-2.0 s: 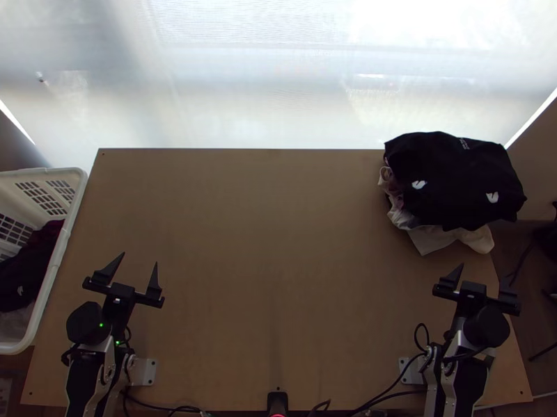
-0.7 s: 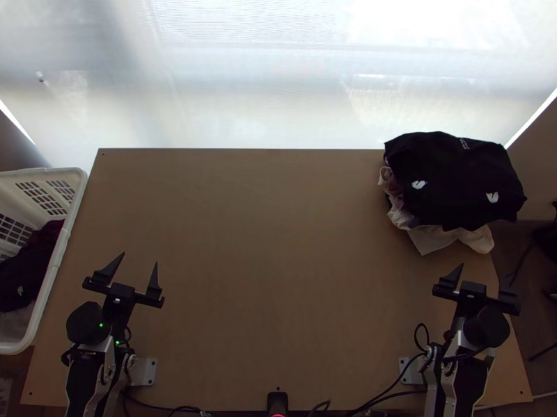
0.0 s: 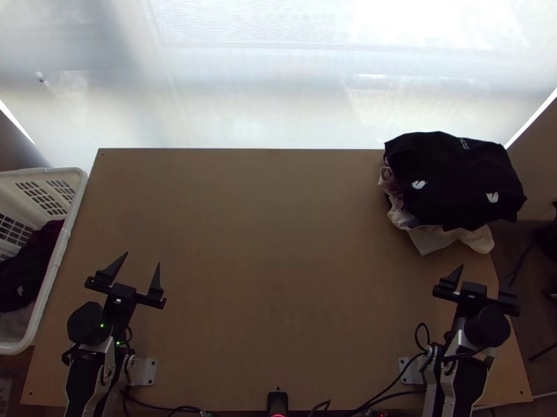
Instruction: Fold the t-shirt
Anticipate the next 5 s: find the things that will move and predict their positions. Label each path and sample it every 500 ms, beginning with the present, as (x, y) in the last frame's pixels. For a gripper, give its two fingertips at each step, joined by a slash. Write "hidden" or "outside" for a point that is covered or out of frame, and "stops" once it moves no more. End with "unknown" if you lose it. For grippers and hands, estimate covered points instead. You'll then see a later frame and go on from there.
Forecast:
black t-shirt: (17, 280) (17, 280) (17, 280) (17, 280) (17, 280) (17, 280) (17, 280) (17, 280) (17, 277) (17, 266) (17, 255)
robot's left gripper: (133, 255)/(164, 267) (133, 255)/(164, 267) (138, 255)/(169, 269) (142, 256)/(172, 271) (114, 247)/(149, 257) (16, 234)/(56, 223) outside/(14, 256) outside/(12, 275) outside/(25, 273) (5, 274)/(17, 269) (8, 242)/(8, 242)
robot's right gripper: (459, 264)/(500, 271) (450, 265)/(490, 269) (446, 266)/(486, 269) (446, 266)/(486, 269) (451, 261)/(493, 263) (486, 225)/(539, 228) (501, 219)/outside (503, 224)/outside (497, 226)/(554, 226) (497, 230)/(553, 230) (494, 229)/(548, 230)

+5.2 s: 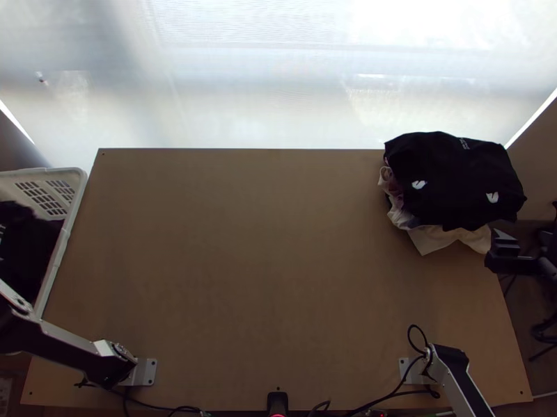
black t-shirt: (17, 250) (104, 253) (174, 262) (218, 278) (226, 281) stops
robot's left gripper: (34, 213)/(34, 213) (172, 197)/(172, 197) (324, 254)/(324, 254) (382, 240)/(397, 282) (251, 196)/(269, 228) (144, 221)/(167, 242) (103, 238)/(129, 255) (91, 240)/(119, 256) (88, 239)/(117, 255) (100, 241)/(127, 259) (100, 242)/(126, 260)
robot's right gripper: (487, 228)/(539, 231) (478, 245)/(528, 250) (479, 274)/(529, 283) (488, 289)/(538, 302) (438, 281)/(479, 285) (388, 294)/(418, 284) (354, 302)/(377, 283) (328, 322)/(345, 295) (301, 331)/(315, 300) (293, 331)/(305, 301) (294, 320)/(300, 305)

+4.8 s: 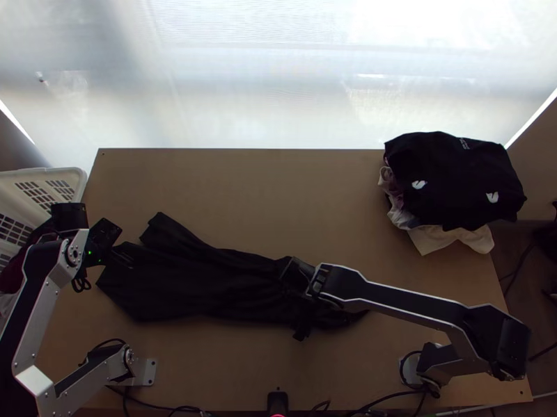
black t-shirt: (226, 281) (226, 281) (226, 281) (226, 281) (226, 281) (226, 281) (226, 281) (226, 281) (227, 279) (230, 269) (229, 254)
robot's left gripper: (100, 242)/(126, 260) (102, 243)/(128, 260) (109, 243)/(134, 262) (105, 231)/(127, 252) (120, 228)/(135, 249) (125, 240)/(125, 240) (114, 240)/(128, 263) (131, 249)/(134, 256) (134, 248)/(134, 248) (90, 219)/(90, 219) (21, 195)/(21, 195)
robot's right gripper: (293, 326)/(303, 302) (297, 315)/(298, 311) (295, 306)/(295, 306) (307, 289)/(307, 289) (315, 284)/(315, 284) (317, 280)/(317, 279) (318, 279)/(318, 279) (319, 280)/(319, 280) (321, 276)/(321, 276) (335, 250)/(335, 250) (394, 203)/(394, 203)

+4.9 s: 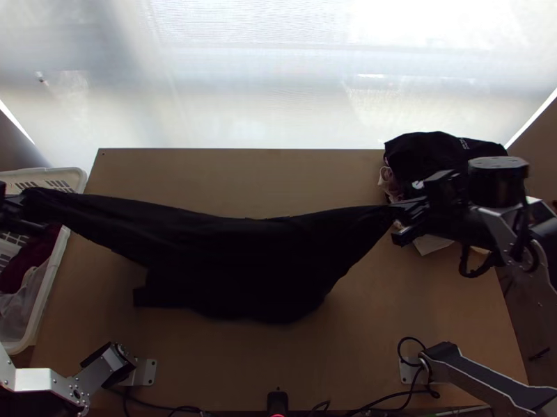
black t-shirt: (230, 254) (226, 255) (230, 273) (229, 285) (226, 286) (226, 286) (226, 286) (226, 286) (226, 286) (226, 281) (229, 265)
robot's left gripper: (31, 199)/(31, 199) (26, 210)/(26, 210) (91, 268)/(91, 268) (105, 289)/(132, 311) (136, 249)/(152, 272) (166, 237)/(170, 263) (174, 228)/(174, 254) (175, 237)/(174, 252) (173, 251)/(173, 254) (168, 231)/(168, 231) (138, 197)/(138, 197)
robot's right gripper: (383, 208)/(383, 208) (414, 209)/(414, 209) (398, 255)/(398, 255) (384, 293)/(384, 293) (381, 290)/(381, 290) (380, 287)/(380, 287) (380, 287)/(380, 287) (380, 287)/(380, 287) (378, 286)/(378, 286) (378, 267)/(378, 267) (390, 235)/(390, 235)

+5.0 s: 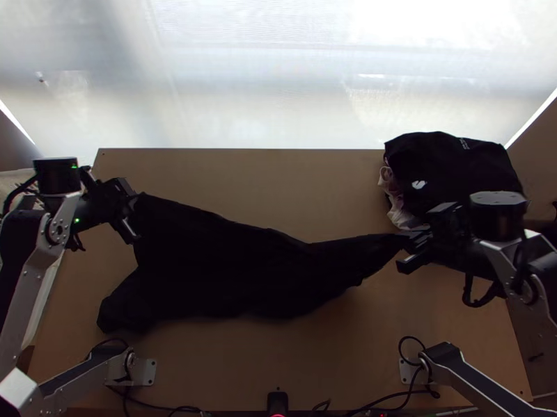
black t-shirt: (229, 265) (231, 250) (230, 250) (259, 273) (281, 326) (249, 279) (215, 220) (226, 210) (227, 224) (225, 232) (223, 238)
robot's left gripper: (138, 197)/(138, 197) (88, 167)/(88, 167) outside outside outside outside (73, 116)/(73, 116) (108, 112)/(108, 112) (118, 147)/(118, 147) (128, 165)/(128, 165) (135, 184)/(135, 184)
robot's right gripper: (390, 235)/(390, 235) (444, 197)/(444, 197) (524, 211)/(524, 211) outside outside (542, 148)/(542, 148) (411, 105)/(411, 105) (386, 98)/(386, 98) (358, 131)/(358, 131) (361, 144)/(361, 144) (342, 180)/(342, 180)

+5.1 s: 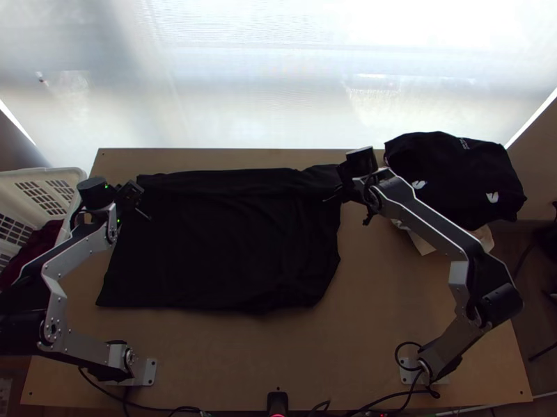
robot's left gripper: (135, 187)/(135, 187) (123, 193)/(123, 193) (126, 197)/(126, 197) (128, 195)/(146, 214) (130, 225)/(143, 253) (146, 272)/(144, 305) (152, 290)/(143, 321) (151, 289)/(142, 319) (152, 285)/(144, 312) (151, 298)/(150, 301) (150, 292)/(150, 292)
robot's right gripper: (341, 185)/(341, 185) (349, 195)/(349, 195) (339, 214)/(347, 209) (329, 225)/(346, 213) (328, 256)/(348, 235) (319, 303)/(330, 275) (306, 310)/(314, 281) (284, 314)/(292, 285) (278, 304)/(283, 285) (283, 296)/(284, 294) (305, 303)/(305, 303)

